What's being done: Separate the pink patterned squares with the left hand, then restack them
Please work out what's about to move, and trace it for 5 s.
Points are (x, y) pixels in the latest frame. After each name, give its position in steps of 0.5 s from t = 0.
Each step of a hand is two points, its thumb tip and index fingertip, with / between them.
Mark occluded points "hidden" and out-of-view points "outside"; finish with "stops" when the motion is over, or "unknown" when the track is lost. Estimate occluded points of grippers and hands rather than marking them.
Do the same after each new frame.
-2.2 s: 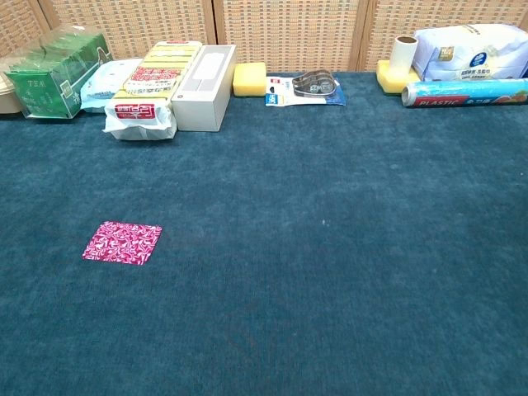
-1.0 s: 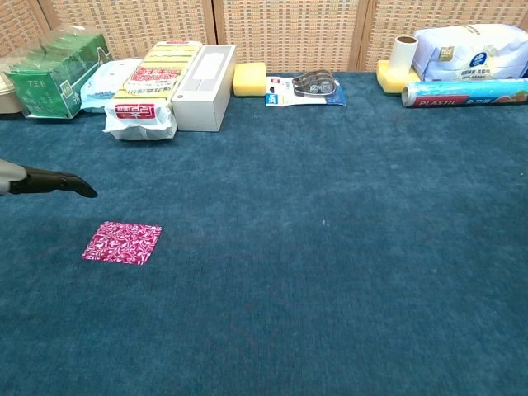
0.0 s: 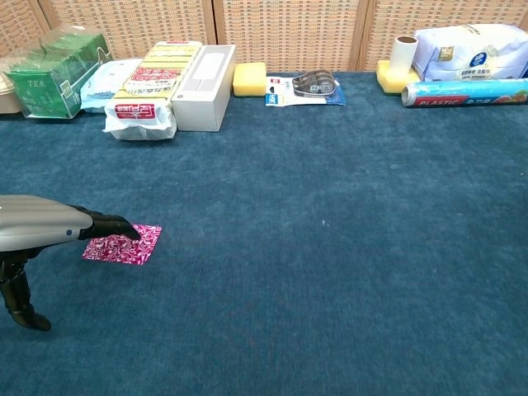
pink patterned square: (122, 243) (124, 241) (124, 239) (124, 239) (122, 236) (118, 231) (118, 230) (118, 230) (115, 228) (114, 227) (106, 223)
left robot hand: (50, 328)/(139, 238) (53, 328)/(140, 241) (66, 305)/(147, 221) (38, 297)/(128, 211) (36, 312)/(126, 229) (31, 303)/(115, 223) (27, 296)/(111, 216) (29, 313)/(119, 229) (21, 304)/(107, 223) (23, 306)/(112, 224) (20, 308)/(109, 227)

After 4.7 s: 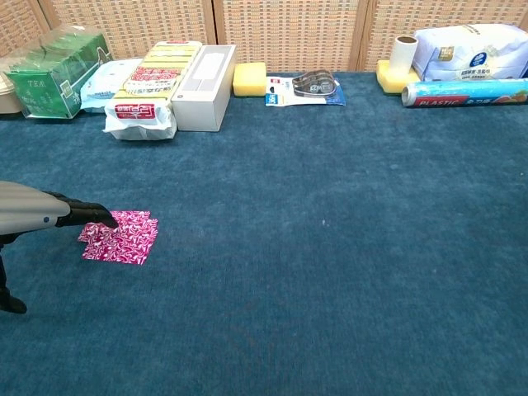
pink patterned square: (114, 227) (101, 221) (79, 213) (58, 206) (51, 204) stops
left robot hand: (26, 310)/(117, 227) (17, 307)/(104, 227) (5, 299)/(82, 220) (0, 284)/(58, 205) (0, 284)/(67, 200) (1, 310)/(97, 220) (12, 323)/(112, 234) (26, 321)/(120, 235) (40, 306)/(127, 226) (38, 317)/(130, 234) (46, 314)/(134, 234)

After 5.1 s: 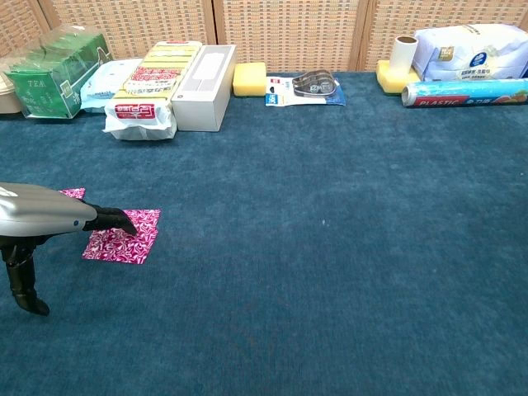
pink patterned square: (125, 226) (124, 219) (124, 215) (123, 213) (123, 212) (124, 211) (129, 206) (135, 202) stops
left robot hand: (48, 313)/(135, 233) (52, 300)/(134, 224) (55, 291)/(134, 217) (57, 283)/(133, 209) (49, 294)/(131, 217) (54, 293)/(132, 219) (73, 277)/(141, 207) (94, 267)/(159, 198) (99, 258)/(156, 200) (95, 261)/(144, 208) (109, 266)/(148, 219)

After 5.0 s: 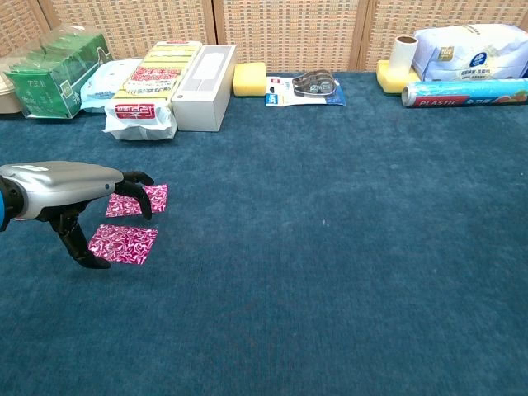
pink patterned square: (120, 244) (120, 244) (120, 244) (120, 244) (120, 244) (120, 245) (120, 245) (119, 247) (116, 243) (111, 223) (109, 198)
left robot hand: (109, 266)/(148, 219) (106, 265)/(142, 221) (95, 264)/(131, 219) (94, 266)/(131, 222) (97, 266)/(128, 227) (101, 261)/(130, 225) (104, 264)/(130, 225) (105, 266)/(128, 229) (104, 261)/(126, 225) (96, 240)/(121, 205) (98, 214)/(118, 182)

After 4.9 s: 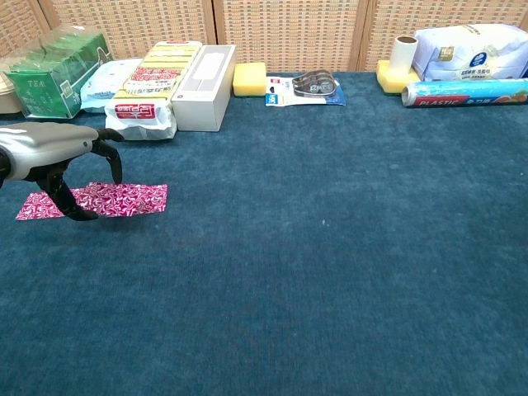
pink patterned square: (107, 200) (116, 189) (125, 194) (132, 199) stops
left robot hand: (97, 216)/(118, 183) (106, 204)/(120, 176) (116, 208)/(130, 180) (123, 213)/(135, 185) (125, 214)/(136, 184) (124, 213)/(138, 176) (101, 211)/(116, 171) (56, 213)/(72, 173) (49, 222)/(64, 183) (50, 225)/(67, 186) (48, 222)/(62, 191)

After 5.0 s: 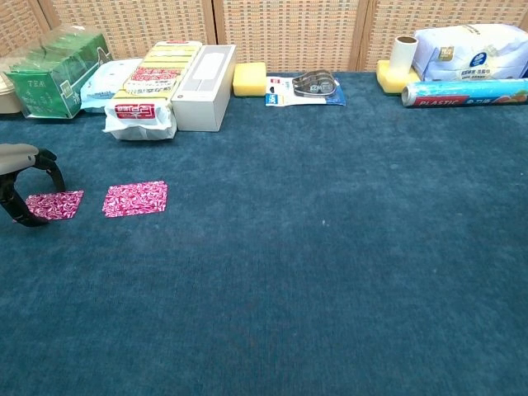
pink patterned square: (50, 206) (48, 207) (47, 208) (50, 204) (75, 191) (115, 184) (130, 191) (131, 192) (131, 193) (132, 196) (134, 199)
left robot hand: (48, 222)/(62, 191) (46, 223)/(60, 192) (45, 223)/(59, 193) (47, 219)/(60, 190) (72, 205)/(84, 176) (112, 198)/(124, 169) (127, 205)/(139, 177) (131, 206)/(139, 177) (132, 207)/(138, 178) (131, 205)/(143, 159) (103, 192)/(125, 120)

